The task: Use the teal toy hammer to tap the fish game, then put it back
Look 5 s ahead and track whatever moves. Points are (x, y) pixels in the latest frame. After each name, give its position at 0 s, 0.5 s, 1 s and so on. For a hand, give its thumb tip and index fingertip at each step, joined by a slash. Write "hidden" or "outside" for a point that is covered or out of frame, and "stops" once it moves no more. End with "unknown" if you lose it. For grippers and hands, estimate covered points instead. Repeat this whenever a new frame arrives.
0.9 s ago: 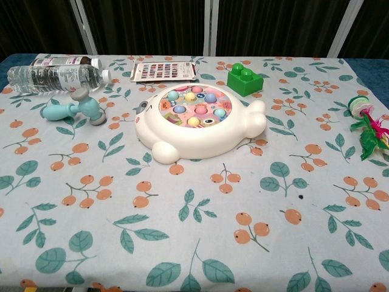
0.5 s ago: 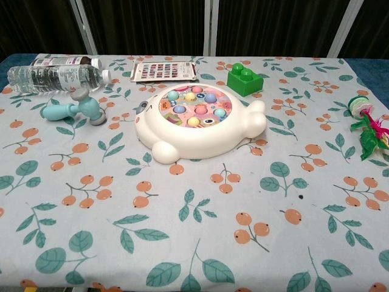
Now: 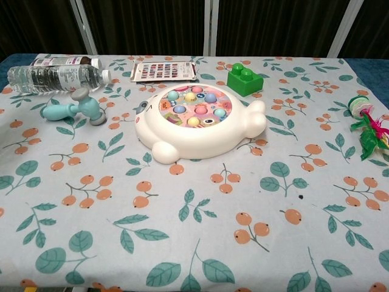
teal toy hammer: (78, 108) (78, 108) (78, 108) (78, 108) (78, 108) (77, 107) (86, 94) (126, 71) (158, 69) (164, 76) (160, 76)
five-fingered robot hand: outside (60, 117)/(75, 95) (68, 119)/(76, 100) (73, 119)/(78, 103) (74, 118)/(78, 103) (75, 113)/(77, 102) (83, 100)/(84, 89) (123, 78)/(125, 66) (154, 74)/(159, 63) (161, 79)/(166, 70) (158, 80)/(163, 71)

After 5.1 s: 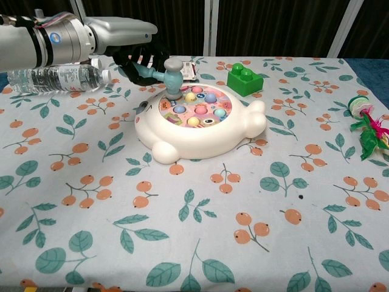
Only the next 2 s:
teal toy hammer: (159, 76) (135, 52) (86, 87) (77, 113) (73, 115)
five-fingered robot hand: (157, 80)/(162, 71) (132, 58)/(136, 46) (83, 94)/(85, 82) (75, 119)/(76, 108) (72, 125)/(77, 108)

